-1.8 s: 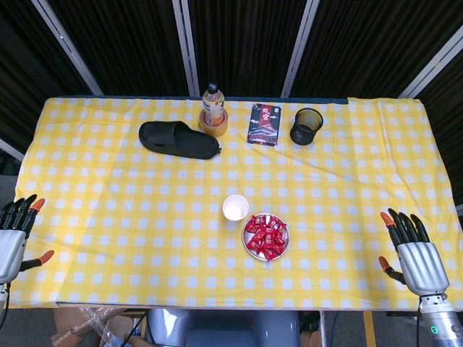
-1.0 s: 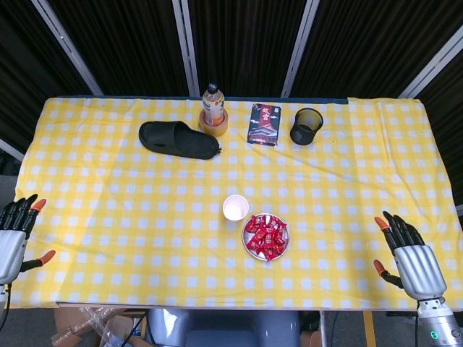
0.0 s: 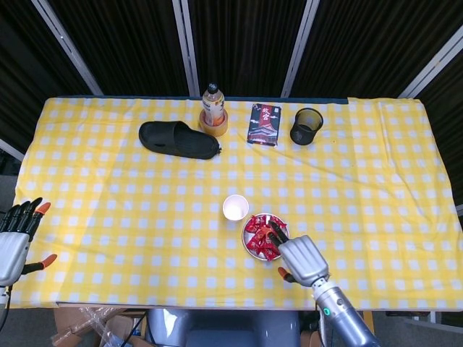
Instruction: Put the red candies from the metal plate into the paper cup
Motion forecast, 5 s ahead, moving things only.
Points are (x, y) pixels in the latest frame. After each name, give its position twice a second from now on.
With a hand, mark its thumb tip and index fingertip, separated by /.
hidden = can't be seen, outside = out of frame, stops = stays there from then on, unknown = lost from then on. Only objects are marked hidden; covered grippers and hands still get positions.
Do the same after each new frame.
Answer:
red wrapped candy: (252, 224) (252, 224) (252, 224) hidden (252, 224) (252, 224) (252, 225) (252, 230) (251, 242) (248, 241) (242, 232)
red wrapped candy: (254, 244) hidden (253, 244) (253, 244) (253, 244) (253, 244) (253, 244) (252, 244) (252, 247) (242, 246) (240, 247)
red wrapped candy: (269, 254) hidden hidden hidden hidden hidden hidden hidden hidden (272, 267) (271, 267)
red wrapped candy: (260, 244) hidden hidden hidden (260, 244) (260, 244) (260, 245) (260, 246) (258, 252) (254, 252) (255, 247)
right robot hand: (279, 268)/(262, 229) (250, 259)/(234, 220) (257, 255)/(242, 215) (255, 254)/(240, 216) (263, 252)/(248, 215) (265, 250)/(252, 219) (265, 249)/(254, 225) (264, 248)/(257, 230) (263, 246)/(258, 236) (258, 244)/(253, 236) (253, 238)/(247, 228)

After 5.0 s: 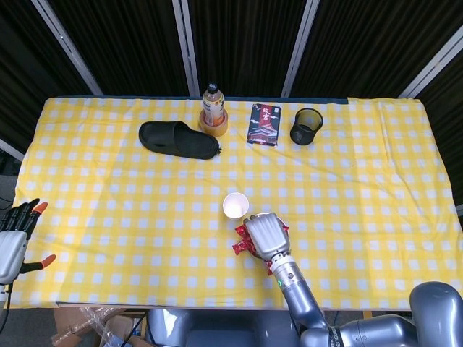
red wrapped candy: (242, 232) (228, 218) (219, 206) (222, 202) (227, 203) (224, 204) (217, 205) (222, 201) stops
right robot hand: (253, 238)/(247, 228) (239, 224)/(232, 213) (229, 214)/(223, 202) (231, 209)/(226, 198) (236, 210)/(230, 199) (234, 212)/(228, 199) (228, 213)/(221, 195) (231, 214)/(223, 193) (233, 215)/(224, 191) (236, 222)/(225, 193) (256, 241)/(242, 207)

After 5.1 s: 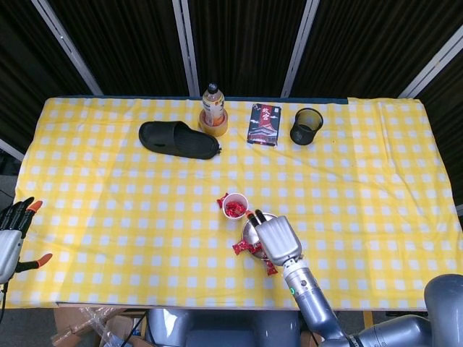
red wrapped candy: hidden (273, 226) (273, 227) (273, 238) (273, 246) (265, 241) (253, 222) (239, 231) (231, 236) stops
right robot hand: (262, 247)/(247, 211) (279, 257)/(265, 219) (281, 258)/(270, 224) (280, 255)/(272, 232) (278, 254)/(272, 238) (272, 247)/(265, 231) (258, 228)/(252, 211) (244, 219)/(237, 203) (234, 213)/(227, 198) (237, 213)/(229, 189) (238, 232)/(226, 203)

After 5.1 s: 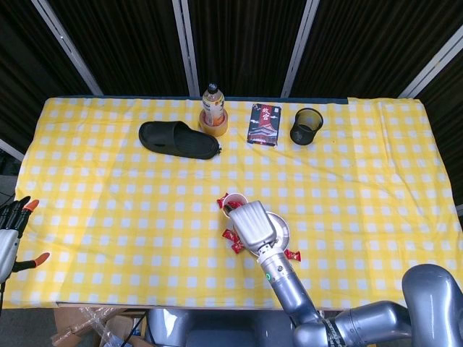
red wrapped candy: (239, 245) (239, 245) (239, 245) (239, 245) (239, 247) (238, 247) (234, 238) (228, 217) (229, 211) stops
red wrapped candy: (231, 236) (231, 236) (231, 236) (231, 236) (233, 240) (235, 243) (231, 233) (224, 209) (226, 204) (229, 204) (232, 205)
right robot hand: (238, 236)/(226, 207) (247, 264)/(234, 234) (244, 264)/(230, 236) (242, 257)/(231, 230) (241, 255)/(232, 233) (240, 251)/(233, 236) (237, 243)/(231, 226) (231, 222)/(225, 204) (233, 215)/(227, 196) (236, 215)/(229, 195) (237, 216)/(231, 194)

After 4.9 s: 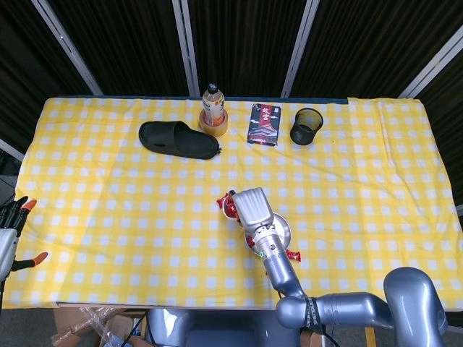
white paper cup: (235, 207) (235, 207) (235, 207) (235, 207) (235, 207) (235, 207) (235, 207) (235, 207) (237, 210) (242, 207) (255, 200)
red wrapped candy: (232, 211) (233, 210) (234, 210) (234, 210) (234, 210) (234, 210) (234, 210) (234, 211) (235, 214) (239, 211) (252, 204)
red wrapped candy: (231, 205) (234, 207) (234, 207) (234, 207) (234, 207) (234, 207) (234, 207) (234, 208) (236, 211) (240, 208) (253, 201)
right robot hand: (237, 216)/(231, 194) (238, 218)/(231, 190) (238, 221)/(227, 188) (237, 226)/(226, 198) (235, 240)/(221, 211) (243, 239)/(230, 205) (242, 227)/(229, 188) (240, 226)/(229, 190) (239, 226)/(231, 194) (242, 222)/(235, 191) (255, 215)/(248, 183)

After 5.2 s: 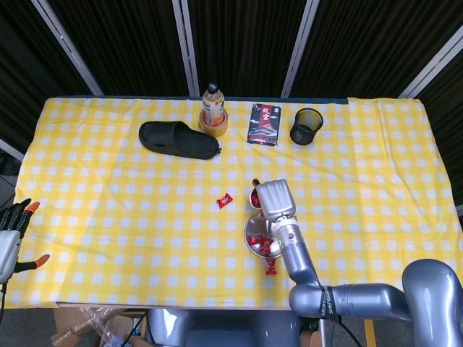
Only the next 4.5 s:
right robot hand: (261, 213)/(255, 180) (264, 215)/(258, 183) (263, 215)/(252, 175) (250, 221)/(238, 181) (234, 231)/(220, 197) (227, 226)/(215, 194) (226, 222)/(216, 191) (227, 218)/(218, 190) (228, 215)/(221, 192) (229, 214)/(223, 197)

